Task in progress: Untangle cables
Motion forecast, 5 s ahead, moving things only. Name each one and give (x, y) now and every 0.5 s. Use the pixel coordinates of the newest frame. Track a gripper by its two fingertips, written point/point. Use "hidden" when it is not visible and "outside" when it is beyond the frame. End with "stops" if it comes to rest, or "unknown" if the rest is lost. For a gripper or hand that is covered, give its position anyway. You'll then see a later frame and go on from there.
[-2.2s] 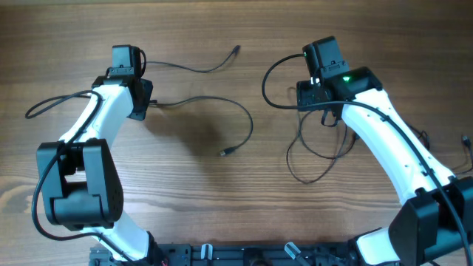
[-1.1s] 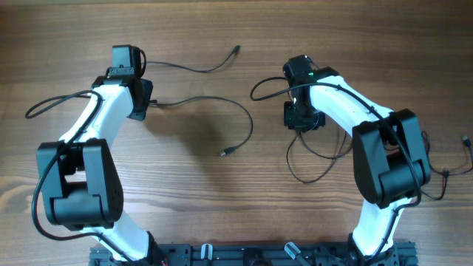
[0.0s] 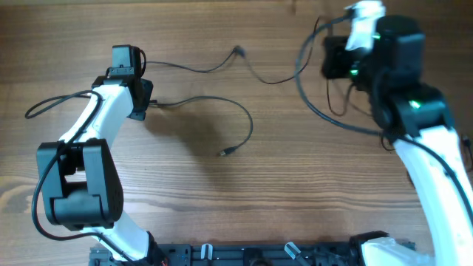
thin black cable: (314, 66) (325, 103) (305, 110) (286, 116) (278, 118) (278, 118) (278, 118) (277, 118) (275, 108) (309, 80) (393, 81)
robot's right gripper: (331, 36)/(332, 36) (371, 36)/(371, 36) (318, 83)/(318, 83) (284, 105)/(290, 106) (271, 104)/(300, 116) (261, 103)/(291, 114) (269, 107)/(284, 109) (270, 115)/(283, 117) (275, 116)/(276, 116) (303, 48)/(303, 48) (426, 35)/(427, 35)

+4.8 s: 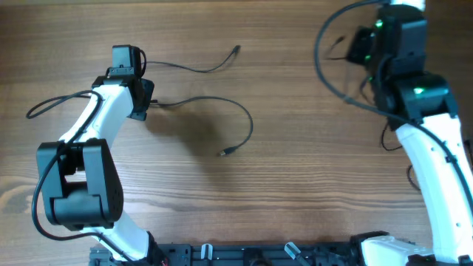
thick black cable: (192, 96) (192, 96) (192, 96) (192, 96) (192, 96) (192, 96) (192, 96) (192, 96) (192, 96) (194, 101) (199, 121)
thin black cable: (364, 63) (438, 107) (425, 111) (413, 116) (401, 120) (400, 114) stops
robot's left gripper: (138, 111)/(143, 94) (138, 111)/(143, 94) (138, 111)/(143, 94) (138, 111)/(143, 94) (142, 102)/(142, 102) (158, 100)/(168, 90) (183, 49)/(183, 49) (207, 45)/(207, 45) (208, 63)/(208, 63) (222, 91)/(224, 90) (227, 123)/(230, 123)
robot's right gripper: (381, 30)/(381, 31) outside (433, 91)/(435, 92) (393, 81)/(427, 97) (355, 65)/(383, 81) (319, 65)/(346, 81) stops

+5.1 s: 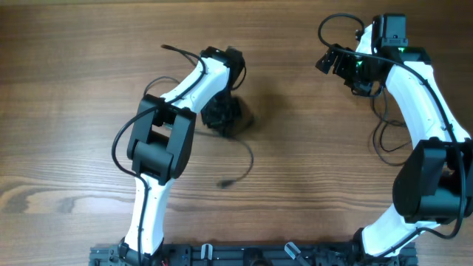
thick black cable: (201, 126) (202, 137) (202, 137) (202, 137) (202, 136) (205, 135) (227, 122) (234, 118) stops
robot's left gripper: (220, 135)/(224, 134) (209, 140)/(212, 140) (184, 129)/(203, 121) (198, 143)/(212, 130) (206, 142)/(212, 133) (214, 145)/(214, 145) (247, 122)/(247, 122) (237, 126)/(243, 126) (201, 110)/(222, 105) (158, 104)/(177, 93) (139, 109)/(161, 90)
robot's right gripper: (318, 65)/(345, 81) (318, 65)/(345, 81) (317, 65)/(345, 81) (318, 65)/(345, 81) (318, 65)/(345, 81) (318, 65)/(345, 81) (318, 65)/(345, 81) (318, 65)/(345, 81) (319, 58)/(343, 80) (324, 53)/(339, 85) (300, 52)/(319, 67)

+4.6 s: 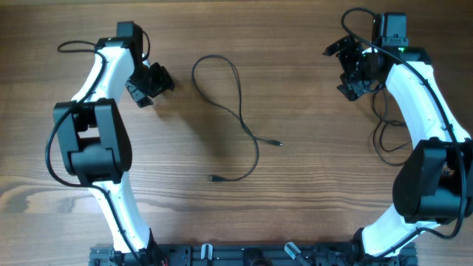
robot's left gripper: (154, 103)/(172, 91) (137, 109)/(159, 89) stops
robot's right gripper: (324, 54)/(339, 85) (275, 59)/(300, 71) (235, 102)/(248, 103) (212, 100)/(233, 91) (217, 91)/(238, 81) (233, 119)/(241, 115) (227, 129)/(237, 123) (232, 125)/(243, 117) (237, 121)/(249, 113) (242, 122)/(247, 118) (249, 125)/(249, 125)

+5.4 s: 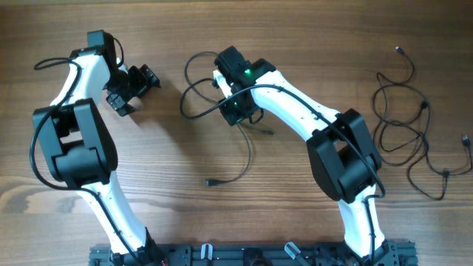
thick black cable: (228, 116) (225, 117) (225, 117) (225, 117) (223, 118) (223, 116) (228, 117) (220, 123) stops
robot's left gripper: (137, 109)/(160, 88) (137, 109)/(160, 88) (137, 109)/(160, 88) (137, 109)/(160, 88) (137, 109)/(160, 87) (153, 100)/(171, 82) (177, 90)/(181, 86) (182, 95)/(186, 92) stops
robot's right gripper: (232, 117)/(232, 117) (220, 110)/(223, 108) (206, 103)/(220, 95) (210, 80)/(231, 72) (218, 78)/(218, 78) (213, 74)/(213, 74) (221, 76)/(221, 76) (203, 88)/(204, 88) (193, 93)/(195, 93) (189, 103)/(202, 99) (186, 117)/(199, 109)

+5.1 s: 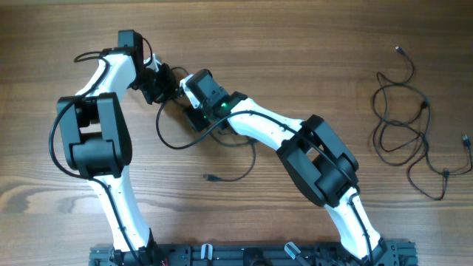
thick black cable: (217, 124) (216, 124) (215, 125) (217, 124) (220, 121) (219, 120) (217, 104) (225, 68) (265, 75) (305, 82) (338, 87)
robot's left gripper: (180, 95)/(183, 92) (180, 95)/(183, 92) (182, 90)/(182, 90) (163, 96)/(164, 94) (158, 101)/(165, 93) stops
robot's right gripper: (187, 117)/(200, 108) (194, 114)/(200, 108) (198, 110)/(198, 110) (200, 107)/(201, 107) (202, 104)/(210, 100) (208, 102)/(208, 102) (199, 79)/(199, 79) (218, 12)/(218, 12) (337, 7)/(338, 7) (379, 52)/(379, 52) (331, 77)/(331, 77)

